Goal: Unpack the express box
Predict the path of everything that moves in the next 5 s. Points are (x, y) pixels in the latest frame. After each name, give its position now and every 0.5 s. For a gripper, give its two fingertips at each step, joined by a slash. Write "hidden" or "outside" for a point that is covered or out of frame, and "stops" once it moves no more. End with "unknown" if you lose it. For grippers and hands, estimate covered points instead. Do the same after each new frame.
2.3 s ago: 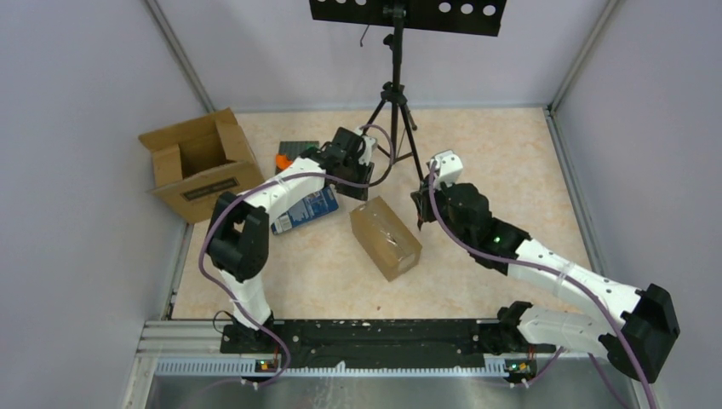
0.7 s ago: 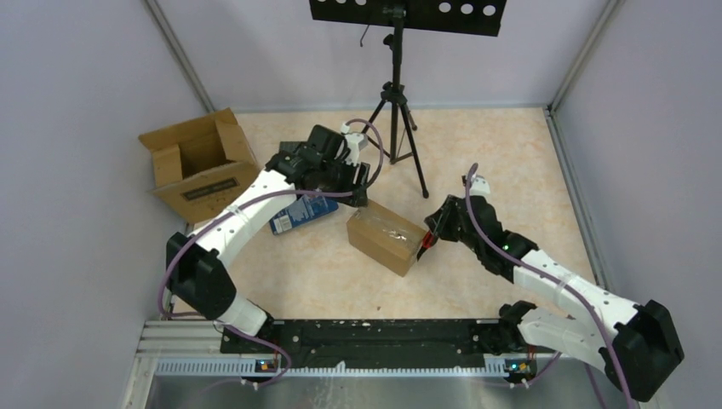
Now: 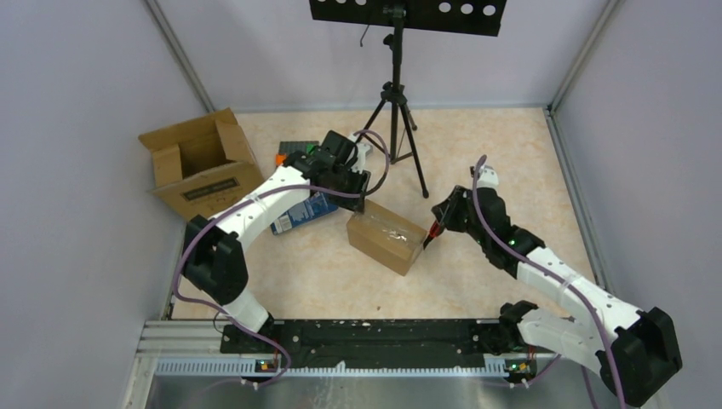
small taped cardboard box: (386, 237) (385, 233) (383, 229) (383, 226) (383, 233) (375, 238) (368, 242) (371, 246) (374, 249) stops
red utility knife: (434, 230) (429, 223) (424, 215) (419, 207) (408, 200) (394, 200) (382, 197) (389, 200) (396, 204) (388, 214) (371, 228)
robot's left gripper: (351, 207)/(363, 211) (346, 204)/(351, 204) (341, 217)/(346, 216) (354, 232)/(359, 232) (347, 231)/(354, 230) (325, 198)/(335, 197) (336, 225)/(338, 225) (355, 245)/(357, 245) (330, 205)/(347, 204) (347, 212)/(365, 217) (349, 223)/(366, 228)
robot's right gripper: (436, 208)/(440, 208) (441, 219)/(445, 220) (440, 217)/(443, 218) (419, 185)/(423, 186) (399, 185)/(403, 184) (379, 190)/(382, 188) (370, 182)/(373, 179) (400, 165)/(404, 163) (400, 178)/(403, 175) (364, 217)/(366, 212) (349, 226)/(351, 221)

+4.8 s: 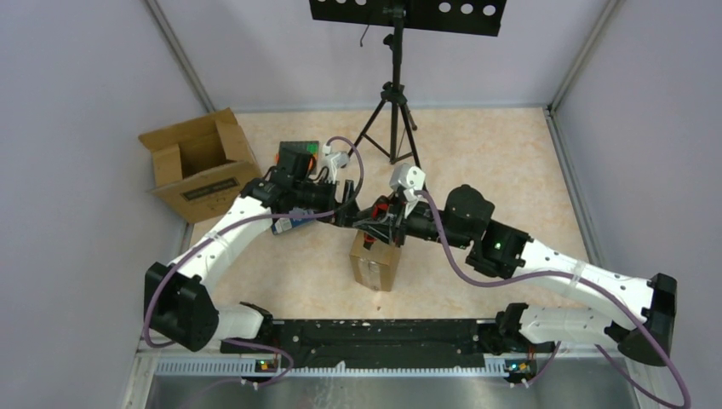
red utility knife: (375, 225) (367, 233) (366, 234) (365, 235) (365, 235) (367, 236) (372, 238) (377, 241) (372, 236) (370, 233) (370, 224)
robot's right gripper: (354, 221)/(356, 216) (348, 229)/(350, 224) (348, 231)/(350, 226) (347, 233)/(349, 228) (347, 232)/(349, 227) (347, 232)/(349, 227) (353, 241)/(355, 235) (358, 244)/(360, 239) (355, 240)/(358, 235) (354, 232)/(356, 228) (349, 219)/(352, 215)

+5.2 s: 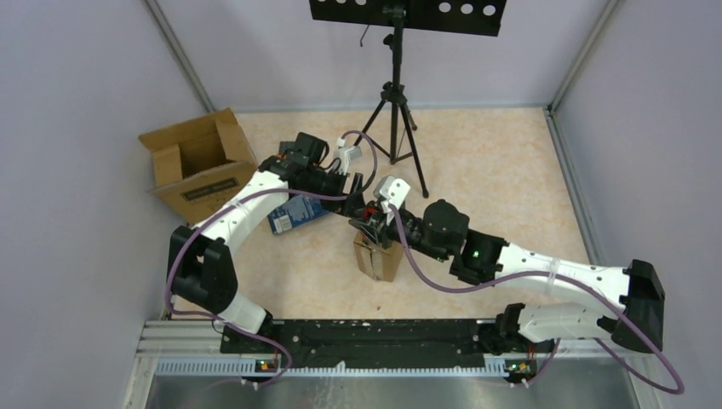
red utility knife: (370, 219) (373, 222) (377, 226) (380, 233) (377, 234) (371, 230) (389, 232) (426, 238) (451, 242) (446, 242) (443, 241)
robot's left gripper: (353, 214)/(370, 220) (353, 214)/(370, 220) (353, 214)/(370, 220) (353, 215)/(370, 220) (354, 215)/(370, 220) (355, 217)/(371, 221) (355, 217)/(371, 221) (356, 215)/(373, 219) (358, 208)/(375, 214) (344, 206)/(364, 217) (341, 244)/(365, 258)
robot's right gripper: (352, 218)/(355, 213) (359, 218)/(362, 213) (359, 224)/(362, 220) (363, 231)/(366, 226) (362, 236)/(364, 231) (355, 232)/(358, 228) (363, 199)/(367, 195) (435, 197)/(440, 196) (444, 230)/(455, 231) (432, 212)/(452, 212) (391, 209)/(411, 202)

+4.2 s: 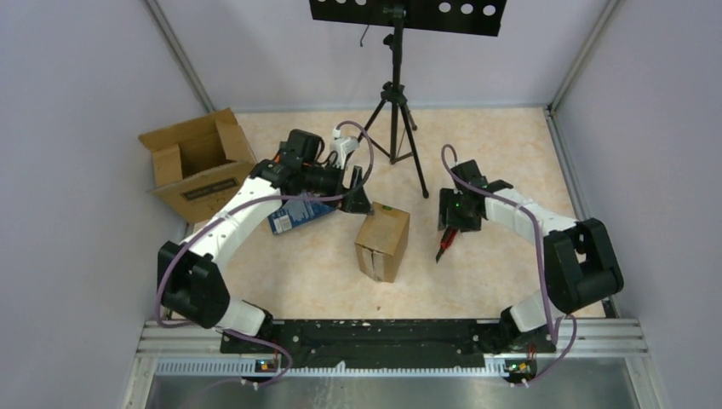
small taped cardboard box: (382, 242) (382, 241) (382, 239) (382, 237) (375, 229) (372, 226) (370, 220) (367, 214) (371, 215) (374, 221) (381, 230)
robot's left gripper: (355, 203)/(373, 210) (345, 228)/(366, 241) (345, 256)/(371, 270) (345, 243)/(376, 254) (343, 234)/(356, 238) (333, 227)/(353, 233) (335, 221)/(353, 225) (339, 215)/(340, 215) (347, 224)/(347, 224) (361, 229)/(361, 229) (372, 219)/(372, 219)
robot's right gripper: (441, 227)/(460, 229) (406, 202)/(428, 198) (390, 212)/(407, 205) (387, 206)/(402, 202) (387, 198)/(400, 195) (385, 195)/(395, 193) (386, 192)/(395, 190) (382, 190)/(387, 188) (384, 186)/(388, 184) (383, 180)/(396, 176) (395, 192)/(422, 185)

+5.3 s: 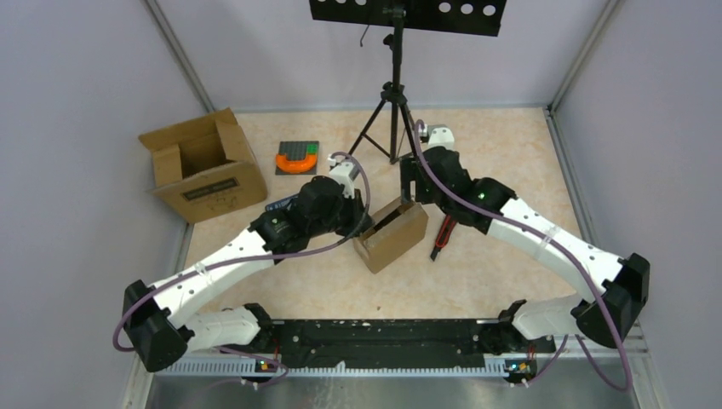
small taped cardboard box: (390, 234) (389, 233) (387, 232) (385, 223) (381, 218) (377, 214) (373, 210) (366, 206) (354, 204) (350, 197) (365, 203)
robot's left gripper: (372, 221)/(374, 222) (373, 213)/(396, 226) (367, 207)/(389, 221) (373, 200)/(373, 200) (372, 193)/(372, 193) (366, 193)/(366, 193) (369, 191)/(369, 191) (371, 192)/(371, 192) (371, 194)/(371, 194) (382, 203)/(382, 203) (398, 228)/(398, 228)
robot's right gripper: (403, 186)/(432, 182) (416, 217)/(438, 220) (412, 221)/(425, 225) (413, 221)/(425, 224) (398, 193)/(421, 197) (400, 203)/(415, 205) (403, 204)/(403, 204) (397, 203)/(398, 204) (376, 201)/(376, 201) (363, 196)/(363, 197) (361, 195)/(362, 197)

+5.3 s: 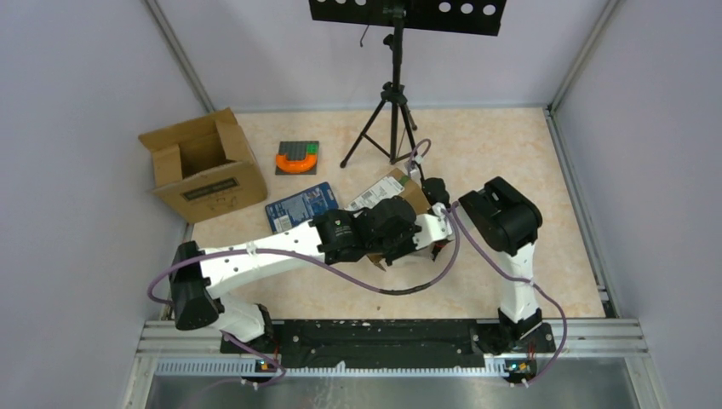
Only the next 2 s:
small taped cardboard box: (387, 208) (386, 206) (371, 170) (373, 195) (363, 217)
robot's left gripper: (408, 244)/(408, 244) (405, 240)/(405, 240) (369, 183)/(369, 183) (349, 190)/(349, 190) (334, 203)/(353, 200)
robot's right gripper: (362, 198)/(364, 201) (363, 197)/(365, 199) (393, 187)/(397, 189) (417, 190)/(424, 193) (418, 197)/(432, 201)

